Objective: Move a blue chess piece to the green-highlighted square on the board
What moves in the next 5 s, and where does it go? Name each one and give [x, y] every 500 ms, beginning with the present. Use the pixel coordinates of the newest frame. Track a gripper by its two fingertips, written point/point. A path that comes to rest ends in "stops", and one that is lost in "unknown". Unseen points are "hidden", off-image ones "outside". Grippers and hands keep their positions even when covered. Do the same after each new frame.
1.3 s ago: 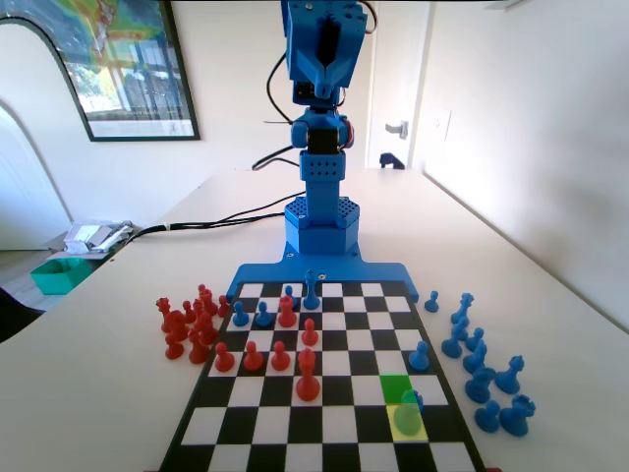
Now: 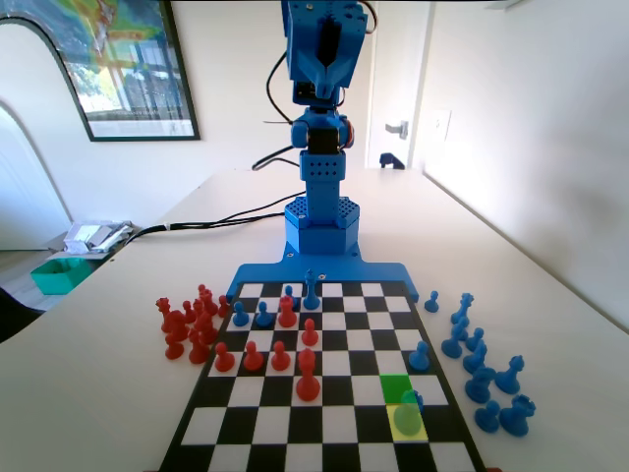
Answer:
gripper: [315, 117]/[315, 117] [317, 114]/[317, 114] [316, 160]/[316, 160] [316, 297]/[316, 297] [340, 389]/[340, 389] [401, 405]/[420, 422] [396, 406]/[420, 426] [388, 418]/[411, 438] [391, 427]/[408, 442] [396, 433]/[406, 441] [399, 439]/[406, 445]

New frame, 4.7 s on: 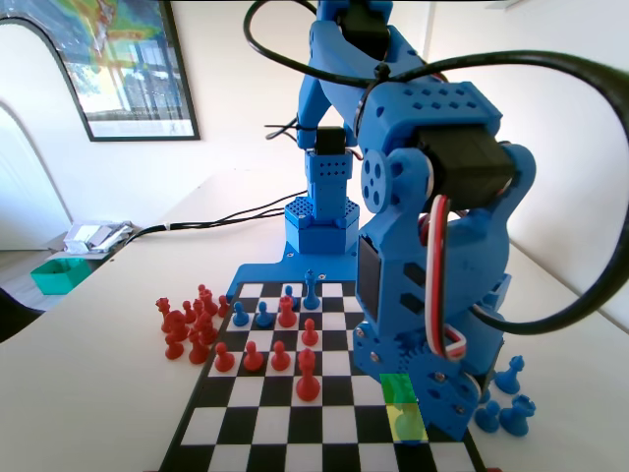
blue chess rook: [411, 421] [412, 411] [413, 400] [402, 383] stops
gripper: [396, 433]/[403, 438] [400, 438]/[406, 443] [402, 408]/[408, 413] [392, 387]/[398, 391] [389, 389]/[396, 394] [389, 383]/[407, 397] [406, 323]/[406, 323] [327, 135]/[327, 135] [308, 113]/[308, 113] [311, 134]/[311, 134] [313, 117]/[313, 117]

